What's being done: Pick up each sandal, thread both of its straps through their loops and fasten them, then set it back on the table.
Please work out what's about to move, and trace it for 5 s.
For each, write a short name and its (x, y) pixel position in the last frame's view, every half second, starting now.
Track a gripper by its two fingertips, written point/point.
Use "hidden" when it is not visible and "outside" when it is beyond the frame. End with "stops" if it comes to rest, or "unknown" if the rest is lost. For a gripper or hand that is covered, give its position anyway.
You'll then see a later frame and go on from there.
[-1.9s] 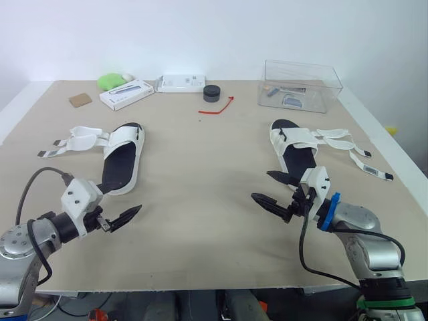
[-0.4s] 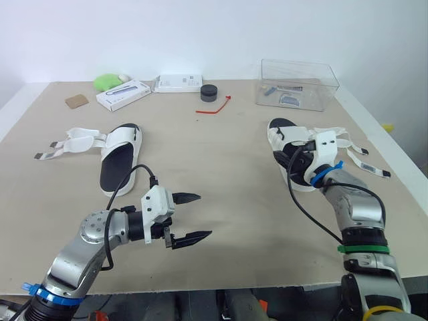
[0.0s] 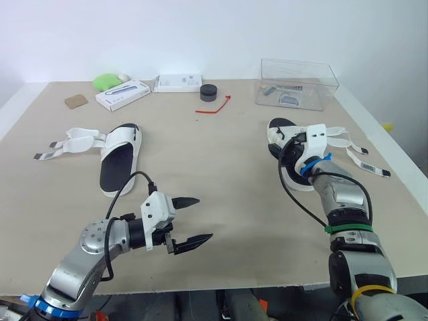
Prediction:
white sandal with black insole: (298, 150) (290, 148) (234, 190) (228, 205) stops
left gripper: (200, 201)/(213, 234) (192, 198)/(207, 230) (179, 196)/(192, 229) (177, 196)/(189, 229) (170, 192)/(185, 223) (173, 197)/(184, 219) (179, 206)/(182, 215) (181, 210)/(182, 213) (180, 211)/(182, 213) stops
right gripper: (289, 137)/(268, 145) (277, 139)/(268, 143) (241, 205)/(237, 213) (239, 219)/(234, 235) (244, 205)/(236, 240) (243, 183)/(239, 211) (234, 168)/(230, 173) (224, 155)/(217, 151) (221, 143)/(215, 138) (216, 143)/(213, 140) (216, 181)/(214, 179)

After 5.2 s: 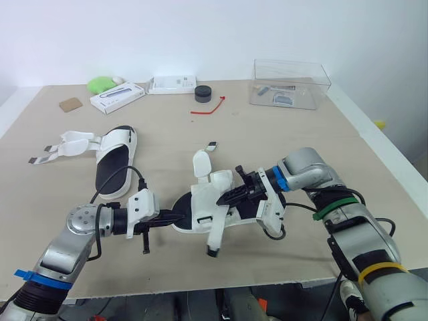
white sandal with black insole: (227, 205) (229, 207) (231, 208) (230, 204) (228, 194) (228, 194) (229, 193) (231, 190) (232, 191) (233, 193) (234, 196)
left gripper: (183, 214)/(185, 217) (183, 210)/(184, 212) (185, 211)/(186, 214) (187, 209)/(188, 212) (186, 201)/(188, 204) (186, 202)/(187, 205) (185, 204)/(186, 207) (188, 204)/(189, 207) stops
right gripper: (219, 205)/(216, 203) (235, 217)/(222, 192) (237, 221)/(233, 228) (231, 219)/(232, 252) (221, 217)/(217, 244) (219, 230)/(214, 243) (216, 219)/(214, 221) (220, 193)/(218, 192) (222, 192)/(220, 190) (223, 193)/(221, 191) (223, 197)/(221, 195)

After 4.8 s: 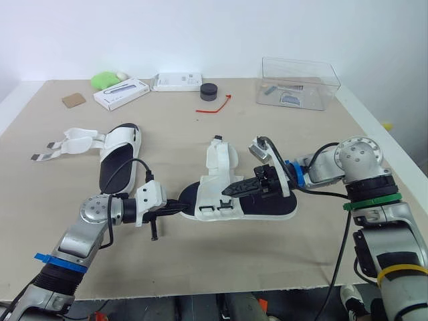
white sandal with black insole: (234, 195) (235, 198) (236, 202) (236, 204) (234, 200) (232, 196) (230, 192) (228, 188) (231, 195) stops
right gripper: (223, 195)/(221, 193) (221, 202)/(219, 200) (220, 208)/(217, 207) (219, 215)/(216, 214) (223, 217)/(221, 218) (226, 218)/(224, 220) (224, 213)/(221, 214) (221, 207)/(219, 208) (228, 237)/(226, 240) (236, 260)/(235, 265) (235, 224)/(243, 265)

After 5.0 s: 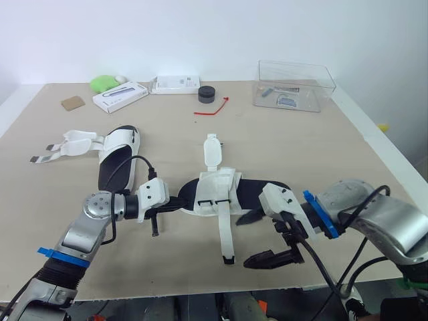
right gripper: (235, 224)/(243, 265) (233, 235)/(221, 232) (227, 239)/(216, 228) (223, 224)/(219, 219) (221, 198)/(218, 195) (220, 173)/(218, 171) (217, 167)/(214, 166) (212, 167)/(210, 165) (212, 168)/(209, 167) (219, 169)/(217, 170) (227, 138)/(214, 146)

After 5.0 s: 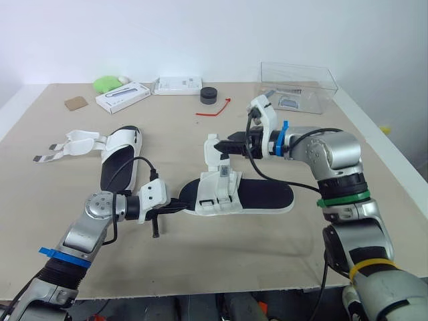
white sandal with black insole: (233, 192) (233, 192) (233, 192) (233, 192) (233, 189) (234, 193) (235, 195) (237, 200) (238, 201) (234, 194) (233, 190)
right gripper: (227, 138)/(214, 146) (214, 136)/(203, 139) (201, 134)/(192, 133) (189, 132)/(183, 128) (195, 131)/(193, 128) (193, 175)/(191, 171) (201, 182)/(199, 185) (219, 178)/(221, 205) (233, 214)/(234, 243) (225, 209)/(223, 234) (218, 203)/(215, 222)

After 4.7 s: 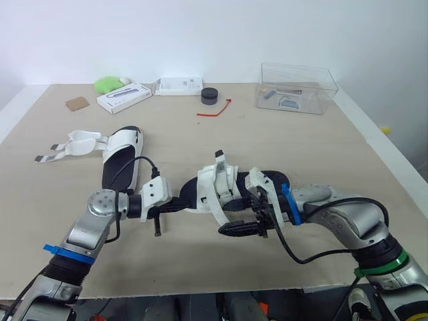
white sandal with black insole: (232, 191) (233, 189) (234, 188) (235, 187) (236, 189) (237, 191) (239, 195) (241, 200) stops
right gripper: (221, 207)/(218, 231) (216, 201)/(213, 215) (211, 194)/(208, 200) (207, 190)/(205, 188) (207, 192)/(204, 190) (208, 194)/(205, 193) (207, 197)/(204, 196) (205, 205)/(203, 204) (203, 208)/(200, 209) (207, 189)/(205, 188) (207, 187)/(204, 186)

